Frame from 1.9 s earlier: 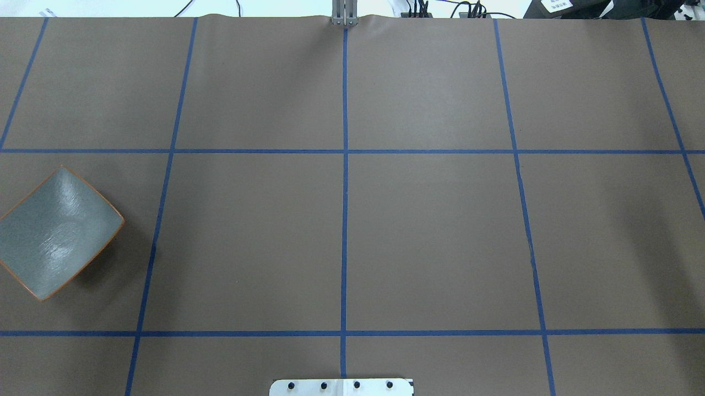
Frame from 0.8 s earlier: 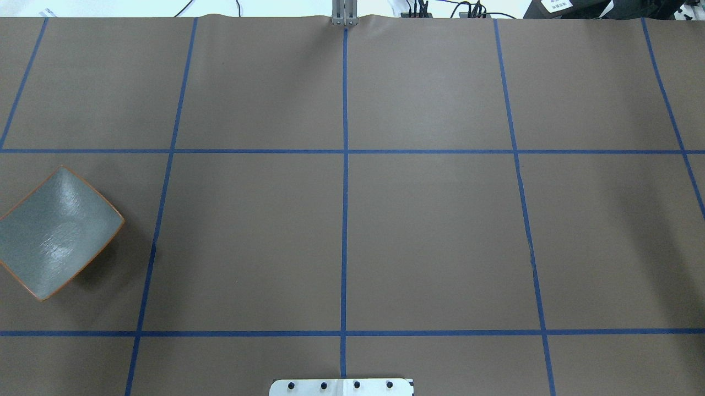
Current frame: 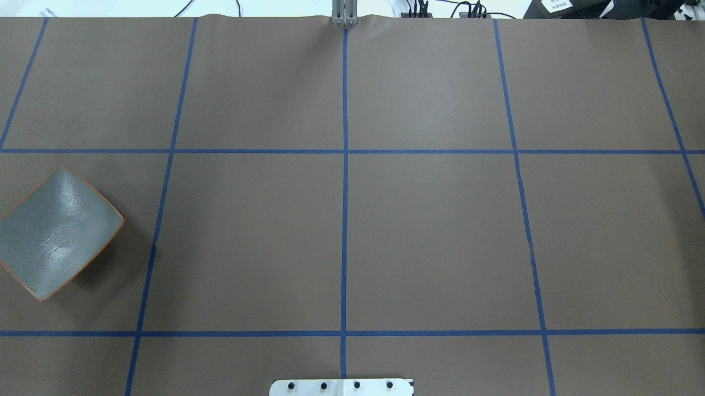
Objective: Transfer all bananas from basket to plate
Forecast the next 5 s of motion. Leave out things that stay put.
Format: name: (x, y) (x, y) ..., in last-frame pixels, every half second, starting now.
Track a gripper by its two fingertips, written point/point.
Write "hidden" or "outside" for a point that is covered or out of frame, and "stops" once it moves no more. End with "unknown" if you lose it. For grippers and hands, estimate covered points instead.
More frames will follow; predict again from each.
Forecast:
greenish-yellow banana: hidden hidden hidden hidden hidden hidden hidden hidden (611, 98) (488, 86) (394, 87)
robot's left gripper: outside outside outside outside outside outside outside outside outside (7, 56)/(43, 59) (145, 81)/(181, 66)
robot's right gripper: outside outside outside outside outside outside outside outside (608, 96)/(622, 97) (477, 78)/(493, 84) (387, 79)/(404, 87)

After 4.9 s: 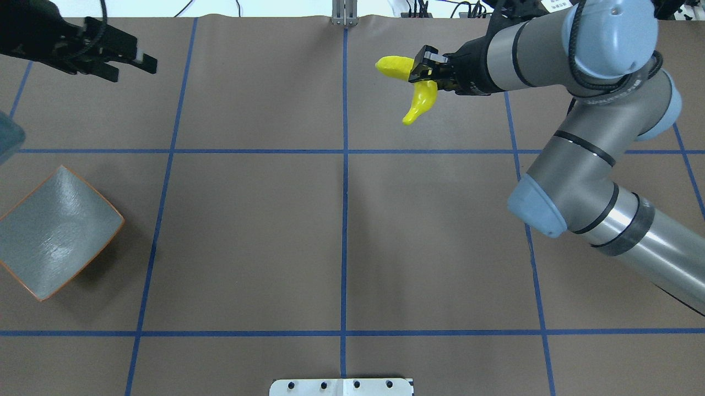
greenish-yellow banana: (413, 85) (340, 94) (307, 99) (292, 101) (290, 105) (290, 112) (231, 128) (172, 144) (108, 169) (49, 200) (33, 211)
robot's left gripper: (118, 75)/(153, 67) (190, 77)/(225, 39) (237, 63)/(262, 12) (264, 91)/(290, 43) (280, 105)/(301, 70) (286, 96)/(298, 76) (263, 85)/(273, 66) (189, 116)/(200, 101) (112, 155)/(125, 146) (58, 191)/(72, 189) (40, 200)/(55, 202)
robot's right gripper: (407, 79)/(424, 86) (330, 86)/(349, 94) (294, 93)/(315, 101) (282, 93)/(304, 102) (282, 95)/(304, 103) (277, 98)/(308, 109) (287, 101)/(335, 118) (370, 102)/(411, 117) (454, 102)/(495, 110) (551, 108)/(592, 106) (650, 124)/(688, 113)

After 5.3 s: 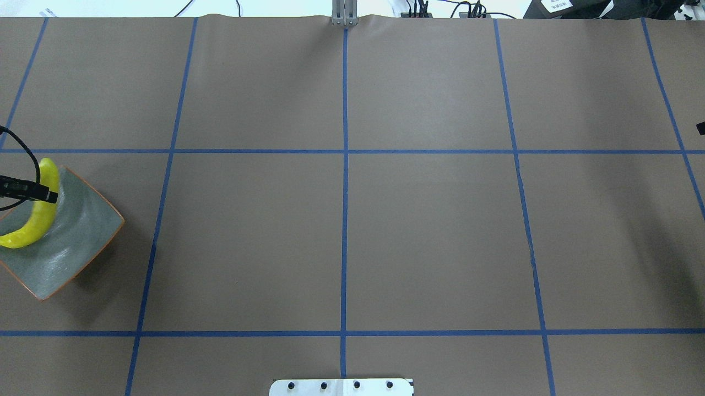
greenish-yellow banana: (35, 210) (55, 215) (68, 218) stops
robot's left gripper: (40, 196)/(59, 199) (35, 185)/(70, 191) (38, 179)/(72, 185) (37, 177)/(71, 184) (37, 176)/(70, 183) (35, 175)/(69, 182) (36, 175)/(70, 181) (37, 174)/(71, 181) (38, 174)/(71, 180) (40, 173)/(74, 179) (67, 154)/(99, 160)
robot's right gripper: (687, 131)/outside outside outside outside outside outside outside outside outside outside outside

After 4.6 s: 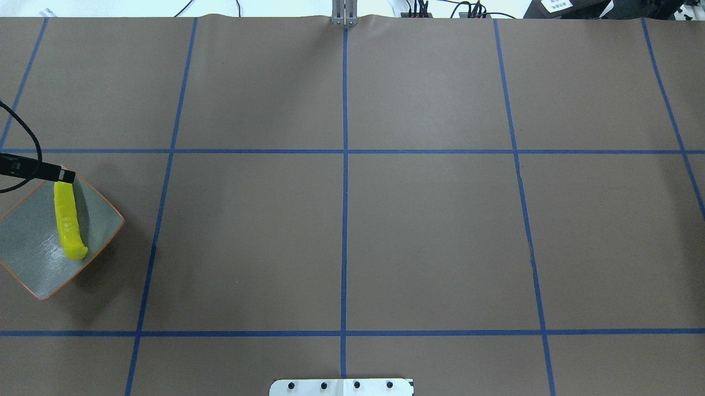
yellow banana: hidden hidden hidden (473, 102) (375, 115) (334, 134) (308, 147) (300, 148) (261, 150) (187, 154) (114, 158)
robot's left gripper: (42, 171)/(76, 178) (75, 149)/(107, 156) (148, 127)/(178, 134) (226, 125)/(257, 125) (271, 146)/(305, 145) (278, 156)/(312, 154) (279, 157)/(313, 154) (287, 159)/(314, 158) (291, 160)/(306, 159) (232, 162)/(245, 160) (123, 168)/(137, 166)
robot's right gripper: outside outside (596, 89)/(614, 93) (457, 78)/(475, 86) (368, 89)/(387, 100) (328, 106)/(348, 117) (306, 117)/(328, 128) (297, 115)/(318, 127) (290, 107)/(329, 128) (329, 91)/(371, 117) (407, 91)/(449, 112)

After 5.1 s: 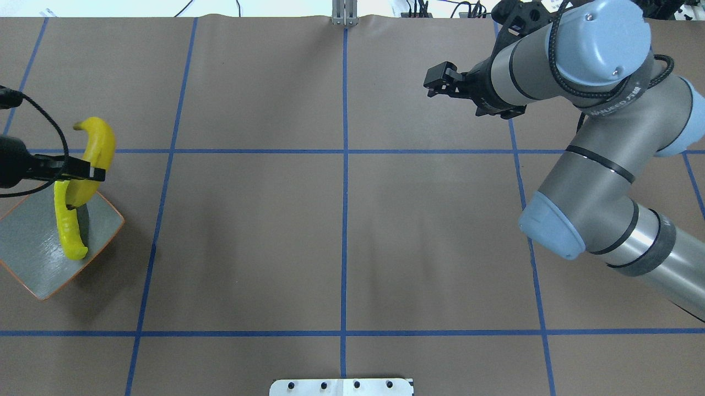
yellow banana: (93, 160) (78, 183) (63, 206) (55, 218) stops
robot's left gripper: (92, 177)/(106, 177) (11, 214)/(28, 217) outside/(27, 228) (11, 209)/(46, 224) (23, 203)/(56, 219) stops
robot's right gripper: (428, 94)/(470, 111) (517, 103)/(562, 107) (593, 109)/(637, 104) (666, 120)/outside outside outside outside outside outside outside outside

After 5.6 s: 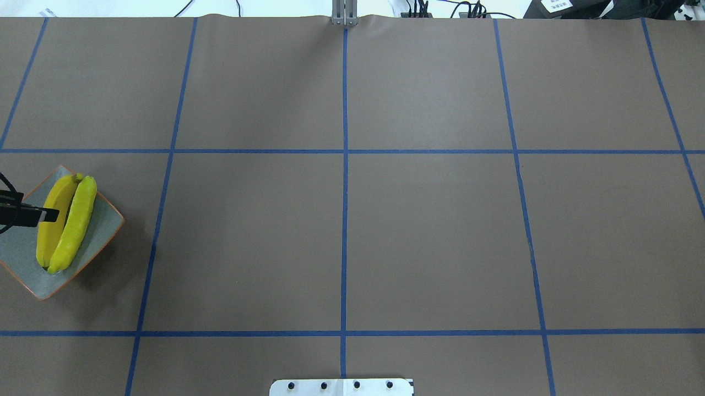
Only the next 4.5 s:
yellow banana: hidden hidden hidden hidden hidden hidden hidden hidden (670, 96) (555, 91)
robot's left gripper: (27, 199)/(59, 215) (27, 198)/(60, 215) (28, 198)/(60, 214) (29, 197)/(61, 213) (30, 197)/(62, 213) (31, 197)/(63, 213) (30, 197)/(63, 213) (36, 196)/(67, 213) (57, 183)/(89, 196) (128, 140)/(159, 141)
robot's right gripper: outside outside outside outside outside outside outside outside (669, 126)/(684, 124) (529, 100)/(543, 102)

